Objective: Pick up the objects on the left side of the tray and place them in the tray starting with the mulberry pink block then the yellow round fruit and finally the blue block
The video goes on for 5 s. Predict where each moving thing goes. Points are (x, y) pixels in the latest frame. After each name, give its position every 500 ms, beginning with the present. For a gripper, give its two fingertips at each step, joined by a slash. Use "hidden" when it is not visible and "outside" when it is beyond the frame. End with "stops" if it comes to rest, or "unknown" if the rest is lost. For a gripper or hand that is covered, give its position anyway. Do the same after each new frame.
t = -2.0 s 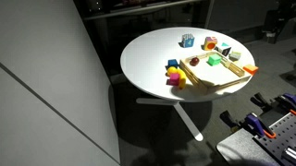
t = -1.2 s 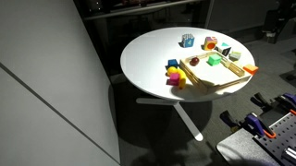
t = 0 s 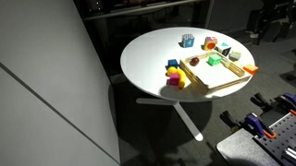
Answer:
gripper: (282, 38)/(256, 45) (246, 37)/(222, 42) (218, 41)/(198, 44) (216, 41)/(197, 44) (207, 45)/(189, 47) (198, 54)/(182, 55) (196, 60)/(179, 63) (191, 65)/(175, 68) (186, 68)/(171, 71) (182, 72)/(167, 74) (180, 73)/(166, 75)

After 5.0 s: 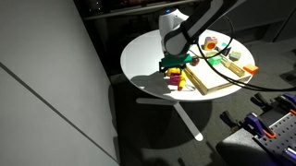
gripper: (180, 73)/(166, 75) (179, 73)/(170, 75) (174, 74)/(173, 74) (175, 71)/(174, 71) (178, 69)/(174, 69) (185, 68)/(172, 71) (187, 69)/(172, 72) (186, 71)/(171, 73) (186, 72)/(172, 74) stops

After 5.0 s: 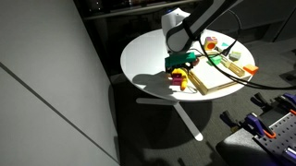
mulberry pink block: (176, 79) (180, 79) (181, 74) (183, 69) (192, 69) (202, 68) (212, 67) stops
gripper: (188, 74)/(173, 76) (184, 75)/(176, 77) (184, 72)/(175, 73) (187, 66)/(179, 68) (196, 60)/(187, 61) (207, 58)/(197, 59) (211, 55)/(195, 57) (202, 56)/(186, 58) (194, 60)/(179, 63) (189, 64)/(175, 67) (184, 65)/(170, 68)

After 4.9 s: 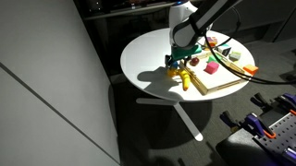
yellow round fruit: (172, 71) (172, 71) (172, 71) (174, 71) (176, 68) (177, 66) (185, 61) (195, 61) (197, 67) (204, 71) (211, 75)
gripper: (185, 65)/(171, 68) (181, 65)/(168, 68) (179, 66)/(167, 69) (178, 68)/(169, 70) (179, 67)/(170, 69) (181, 62)/(172, 65) (190, 58)/(181, 60) (200, 58)/(190, 61) (202, 63)/(193, 66) (206, 64)/(193, 67) (206, 63)/(192, 66)

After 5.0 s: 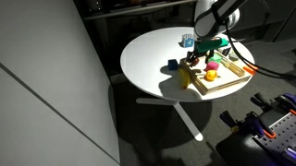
yellow round fruit: (211, 75) (220, 73) (221, 73) (219, 76) (219, 75) stops
dark blue block: (173, 65) (173, 65) (173, 65) (173, 65) (173, 65) (173, 65) (173, 64) (174, 62) (177, 59) (180, 55) (189, 58)
gripper: (206, 63)/(192, 66) (201, 62)/(187, 65) (194, 59)/(180, 61) (188, 59)/(174, 61) (184, 59)/(170, 60) (180, 60)/(167, 61) (178, 61)/(168, 62) (176, 60)/(169, 61) (178, 56)/(170, 56) (184, 51)/(176, 53) (194, 50)/(186, 52)

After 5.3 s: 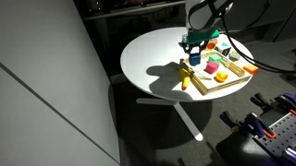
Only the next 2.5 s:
dark blue block: (195, 59) (198, 64) (200, 67) stops
gripper: (199, 54)/(191, 56) (201, 60)/(191, 61) (205, 56)/(190, 58) (212, 51)/(196, 56) (219, 46)/(204, 53) (224, 39)/(209, 47)

